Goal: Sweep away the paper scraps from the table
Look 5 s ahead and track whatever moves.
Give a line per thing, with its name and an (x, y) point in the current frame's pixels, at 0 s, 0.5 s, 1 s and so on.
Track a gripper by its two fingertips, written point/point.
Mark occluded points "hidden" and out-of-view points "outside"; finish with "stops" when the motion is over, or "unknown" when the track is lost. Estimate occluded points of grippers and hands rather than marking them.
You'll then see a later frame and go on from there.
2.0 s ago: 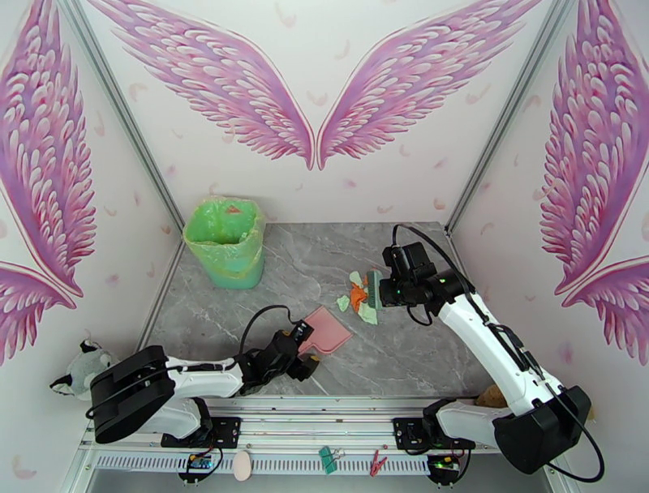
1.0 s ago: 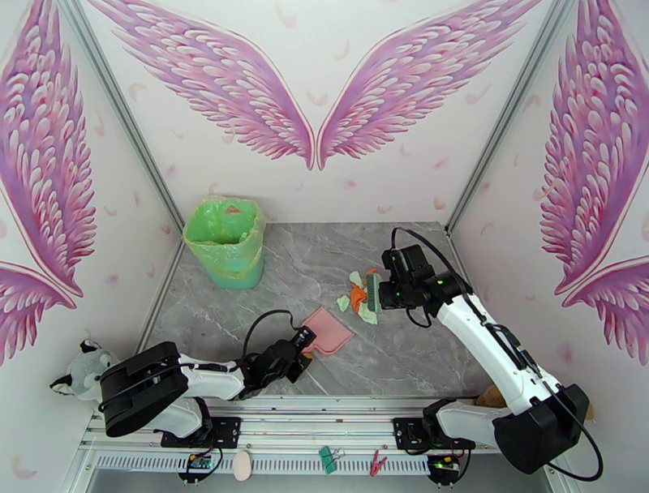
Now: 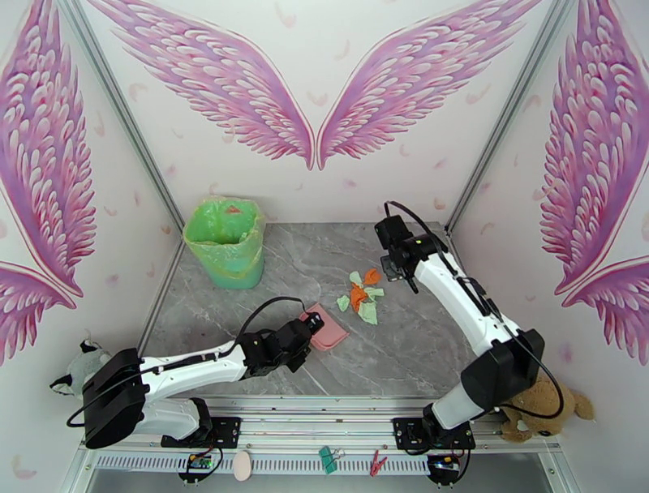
pink dustpan: (318, 330) (321, 334) (327, 332) (331, 332) (331, 329) (333, 328) (336, 335) (339, 341) (345, 339) (351, 337) (351, 336)
green hand brush: (391, 267) (372, 260) (365, 269) (358, 280) (350, 295) (349, 297) (365, 304) (380, 313) (376, 321) (372, 329) (384, 319)
small green paper scrap: (343, 302) (343, 302) (343, 302) (343, 302) (334, 310) (328, 310) (329, 316) (331, 323) stops
small green paper scrap: (356, 278) (356, 278) (356, 280) (355, 287) (340, 305) (329, 306) (330, 312) (332, 319) (330, 321) stops
large orange paper scrap: (358, 297) (358, 297) (357, 298) (356, 300) (349, 319) (341, 328) (342, 337) (344, 346) (348, 350) (351, 354) (352, 353)
small orange paper scrap: (371, 277) (371, 277) (371, 281) (367, 288) (350, 306) (343, 313) (344, 320) (346, 327) (343, 328) stops
large green paper scrap: (369, 306) (369, 306) (369, 306) (368, 308) (368, 319) (371, 325) (372, 328) (372, 330) (367, 333) (361, 336) (362, 336)
left gripper: (302, 342)/(308, 348) (306, 344)/(312, 350) (311, 342)/(317, 348) (313, 340)/(319, 346) (314, 337)/(320, 343) (315, 336)/(321, 342) (316, 341)/(322, 347) (318, 347)/(323, 353) (323, 346)/(328, 352) (328, 345)/(333, 351) (329, 344)/(334, 350)
right gripper: (390, 265)/(393, 271) (370, 258)/(375, 262) (363, 266)/(368, 270) (356, 276)/(361, 280) (347, 291)/(352, 295) (346, 293)/(351, 297) (363, 300)/(368, 304) (379, 309)/(384, 313) (375, 315)/(379, 320) (371, 322)/(375, 327) (385, 314)/(389, 321)

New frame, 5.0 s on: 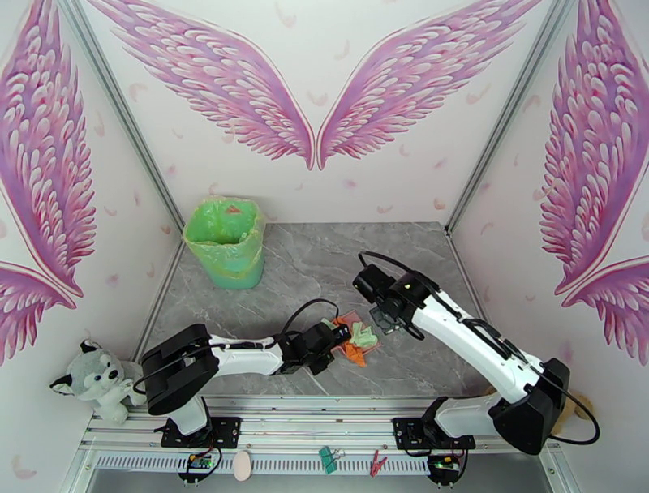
pink dustpan: (351, 336) (342, 326) (321, 289) (278, 246) (225, 218) (204, 218) (208, 220) (217, 218) (220, 221) (225, 222) (214, 218)
green hand brush: (384, 319) (398, 312) (398, 317) (395, 317) (393, 315) (392, 315) (392, 315) (392, 314) (391, 312) (385, 312) (373, 317)
small green paper scrap: (330, 327) (321, 314) (304, 287) hidden hidden hidden hidden hidden hidden hidden hidden
small green paper scrap: (328, 324) (321, 311) (303, 285) hidden hidden hidden hidden hidden hidden hidden hidden
large orange paper scrap: (352, 353) (348, 342) (328, 303) (287, 256) (235, 221) (211, 218) (216, 222) (233, 222) (240, 232) (246, 232) hidden
small orange paper scrap: (341, 328) (334, 314) (311, 278) (270, 238) (221, 214) (198, 215) (203, 219) hidden hidden hidden hidden
large green paper scrap: (362, 336) (357, 326) (336, 285) (293, 238) (234, 204) (210, 206) (214, 209) (230, 210) (237, 224) hidden hidden
left gripper: (329, 344)/(334, 350) (320, 335)/(326, 341) (299, 301)/(305, 307) (260, 261)/(267, 267) (211, 233)/(218, 237) (192, 231)/(199, 234) (196, 231)/(203, 234) (208, 226)/(214, 231) (213, 226)/(218, 232) (219, 227)/(223, 233) (213, 224)/(216, 231)
right gripper: (385, 314)/(389, 321) (399, 309)/(402, 315) (399, 314)/(402, 320) (395, 316)/(398, 322) (393, 315)/(396, 322) (392, 315)/(396, 322) (392, 315)/(396, 322) (392, 315)/(396, 322) (391, 314)/(394, 321) (386, 313)/(389, 321) (377, 317)/(379, 325)

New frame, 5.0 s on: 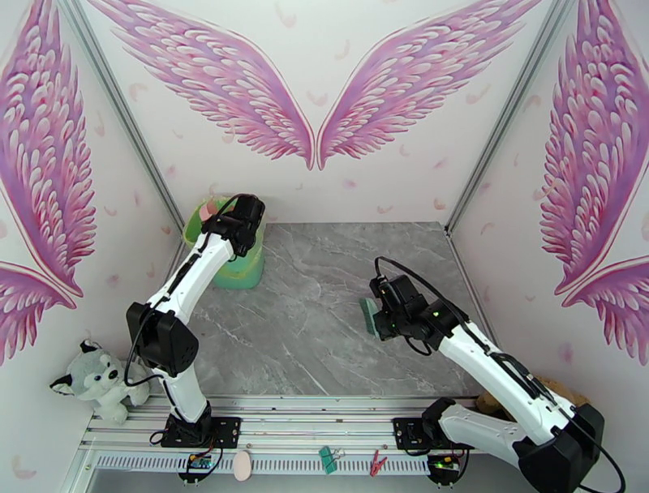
pink dustpan: (214, 218) (201, 210) (212, 205) (214, 208) (229, 204) (247, 200) (286, 256) (311, 295) (321, 304) (331, 314) (335, 317)
green hand brush: (373, 317) (371, 315) (370, 316) (370, 316) (370, 316) (369, 315) (370, 314) (366, 295) (354, 298) (342, 300) (341, 305)
small green paper scrap: hidden hidden hidden hidden hidden (248, 215) (277, 267) (304, 303) (313, 312) (322, 320) (328, 322)
left gripper: (213, 224)/(216, 231) (199, 216)/(202, 224) (209, 214)/(211, 222) (211, 218)/(213, 227) (220, 217)/(224, 225) (232, 215)/(238, 221) (263, 266)/(269, 272) (289, 305)/(294, 311) (296, 314)/(301, 321) (303, 323)/(308, 330) (306, 327)/(312, 334)
right gripper: (377, 317)/(379, 325) (376, 317)/(378, 324) (375, 317)/(377, 324) (375, 317)/(377, 324) (375, 317)/(377, 325) (375, 317)/(377, 325) (376, 317)/(378, 324) (379, 302)/(379, 309) (367, 301)/(367, 309) (356, 301)/(356, 308) (354, 305)/(354, 312)

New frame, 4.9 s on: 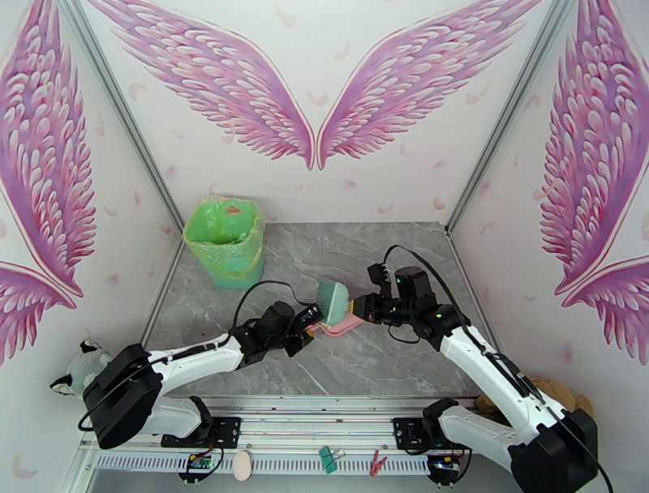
pink dustpan: (335, 317) (336, 317) (329, 313) (302, 260) (237, 207) (201, 208) (209, 216) (209, 200) (236, 209) (288, 262) (302, 292)
green hand brush: (338, 303) (354, 309) (368, 292) (383, 291) (387, 294) (378, 303) (372, 308) (368, 308) (366, 306) (369, 298) (376, 295)
small green paper scrap: (327, 324) (335, 317) (343, 313) (317, 260) (255, 213) hidden hidden hidden hidden hidden hidden
left gripper: (306, 327)/(311, 334) (307, 329)/(312, 336) (304, 327)/(309, 333) (278, 280)/(284, 286) (223, 234)/(230, 239) (204, 225)/(209, 232) (205, 226)/(208, 233) (203, 215)/(207, 223) (224, 228)/(229, 234) (270, 279)/(277, 284) (285, 305)/(291, 310)
right gripper: (351, 303)/(351, 310) (366, 309)/(366, 317) (379, 298)/(379, 305) (394, 302)/(393, 309) (398, 305)/(396, 312) (390, 311)/(389, 319) (385, 316)/(384, 324) (383, 315)/(382, 322) (380, 312)/(379, 319) (382, 305)/(381, 312) (386, 301)/(385, 308)

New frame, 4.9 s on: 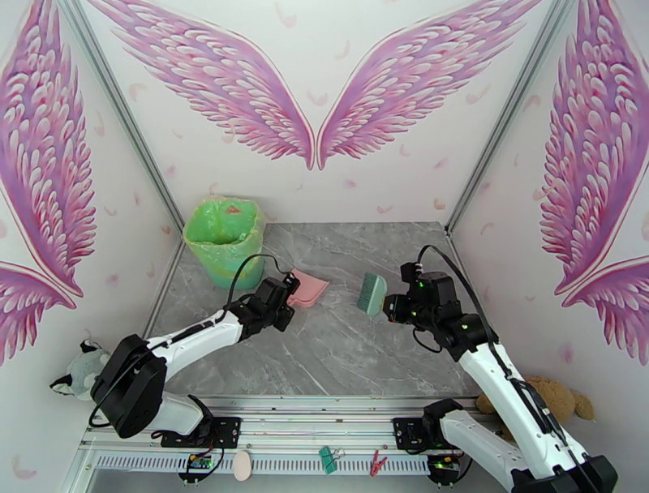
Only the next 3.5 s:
pink dustpan: (301, 290) (304, 298) stops
green hand brush: (375, 295) (377, 295) (379, 289) (377, 284) (369, 288) (364, 293) stops
left gripper: (285, 303)/(291, 308) (286, 311)/(293, 316) (280, 309)/(294, 314) (259, 301)/(285, 308) (235, 303)/(266, 310) (216, 299)/(254, 303) (201, 295)/(241, 294) (193, 292)/(233, 288)
right gripper: (386, 301)/(385, 308) (387, 300)/(386, 307) (389, 294)/(388, 301) (388, 285)/(388, 292) (387, 283)/(388, 289) (395, 283)/(394, 290) (400, 292)/(418, 298) (400, 293)/(437, 299)

